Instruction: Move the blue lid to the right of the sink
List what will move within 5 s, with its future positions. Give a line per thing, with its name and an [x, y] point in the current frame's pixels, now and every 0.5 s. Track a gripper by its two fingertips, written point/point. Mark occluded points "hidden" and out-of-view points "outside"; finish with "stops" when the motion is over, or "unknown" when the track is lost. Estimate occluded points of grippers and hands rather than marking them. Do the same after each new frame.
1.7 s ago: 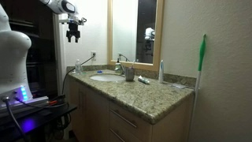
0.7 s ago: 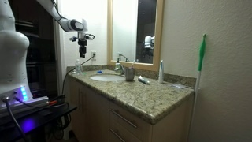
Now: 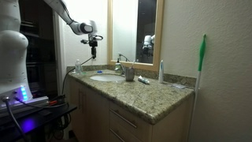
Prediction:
gripper: [94, 59]/[95, 58] [97, 61]/[98, 59] [101, 62]/[101, 59] [98, 64]/[98, 62] [97, 67]/[96, 65] [97, 72]/[97, 70] [98, 73]/[99, 71] [99, 73]/[99, 71] [101, 71]/[101, 69] stops

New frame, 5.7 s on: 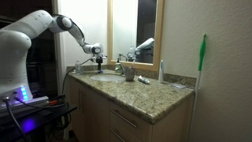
blue lid: [100, 72] [101, 67] [101, 62] [100, 57] [92, 54] [90, 56] [93, 61] [93, 62] [108, 68] [119, 71] [130, 73]
gripper: [99, 73]/[100, 72] [100, 73]/[100, 72] [101, 69]/[102, 68] [99, 57]/[101, 57] [89, 55]/[93, 56] [84, 55]/[89, 56] [91, 63]/[97, 63] [90, 64]/[97, 65] [105, 71]/[112, 70] [120, 65]/[126, 64] [126, 71]/[131, 71]

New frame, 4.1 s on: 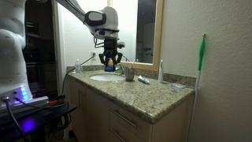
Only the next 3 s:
blue lid: [110, 69] [120, 71] [131, 73] [139, 73] [141, 68] [138, 70] [136, 72]
gripper: [107, 71]/[114, 71] [121, 65]/[126, 64] [129, 72]/[133, 72] [139, 77]/[143, 76] [140, 69]/[144, 69] [138, 70]/[142, 69] [135, 73]/[139, 73]

